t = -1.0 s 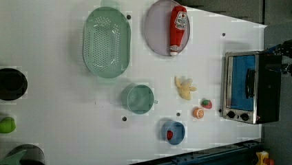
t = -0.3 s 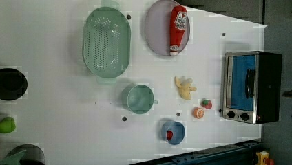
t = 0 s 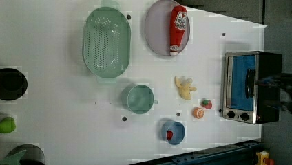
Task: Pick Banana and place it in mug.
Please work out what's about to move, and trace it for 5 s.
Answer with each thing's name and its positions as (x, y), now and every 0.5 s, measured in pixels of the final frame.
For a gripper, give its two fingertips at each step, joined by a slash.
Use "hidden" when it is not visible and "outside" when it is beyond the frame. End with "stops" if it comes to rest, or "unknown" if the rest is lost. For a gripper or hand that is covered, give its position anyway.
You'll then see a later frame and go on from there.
yellow peeled toy banana: (185, 88) (185, 88) (185, 88) (184, 89) (186, 88) (192, 83) (218, 89) (249, 89) (215, 97) (179, 104) (150, 105)
black robot gripper: (255, 82)/(265, 105) (209, 82)/(222, 95) (195, 83)/(208, 93) (181, 86)/(194, 95) (178, 86)/(187, 91) (186, 81)/(194, 85) (210, 86)/(218, 89) (240, 86)/(248, 89) (206, 93)/(215, 96) (170, 100)/(179, 104) (142, 102)/(151, 106)

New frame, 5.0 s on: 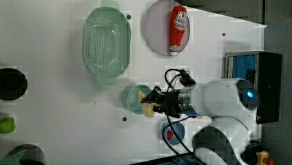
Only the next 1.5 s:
yellow peeled toy banana: (149, 104) (148, 101) (141, 99) (136, 97)
black robot gripper: (141, 101)/(150, 106) (140, 98)/(150, 104) (135, 92)/(150, 107) (150, 90)/(164, 106)

